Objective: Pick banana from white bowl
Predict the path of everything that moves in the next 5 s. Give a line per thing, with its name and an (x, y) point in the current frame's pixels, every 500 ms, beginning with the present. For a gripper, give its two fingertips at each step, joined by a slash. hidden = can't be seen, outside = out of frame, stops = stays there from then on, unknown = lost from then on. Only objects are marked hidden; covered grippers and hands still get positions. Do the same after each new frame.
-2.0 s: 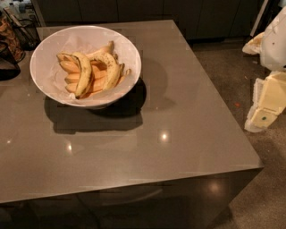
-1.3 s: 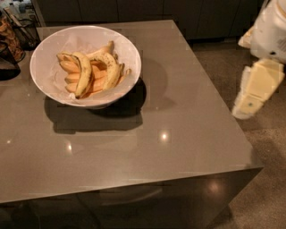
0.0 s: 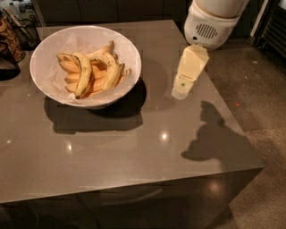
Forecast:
robot gripper: (178, 97)/(197, 35) (166, 101)/(185, 39) (160, 96)/(181, 37) (136, 77)/(162, 26) (123, 76)/(156, 30) (109, 74)/(149, 33) (103, 72)/(143, 33) (99, 69)/(137, 35) (100, 68)/(130, 41) (100, 68)/(129, 44) (100, 68)/(125, 47)

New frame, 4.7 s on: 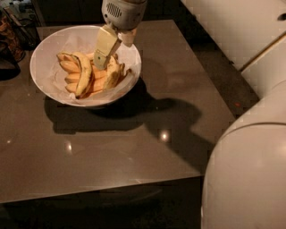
brown-speckled yellow banana: (110, 69) (110, 69) (110, 69) (110, 69) (110, 69) (117, 67) (123, 65) (127, 62) (130, 56) (134, 55) (135, 59)
dark-streaked yellow banana: (84, 73) (84, 73) (84, 73) (84, 73) (84, 73) (86, 73) (89, 74) (90, 74) (92, 76) (89, 78) (88, 79)
robot gripper: (100, 68)/(128, 45) (100, 68)/(124, 49) (101, 68)/(121, 53) (102, 68)/(119, 56) (103, 68)/(116, 60) (108, 66)/(120, 57) (113, 64)/(124, 54) (116, 61)/(127, 51) (120, 56)/(130, 47) (123, 53)/(132, 43) (123, 56)/(133, 47)

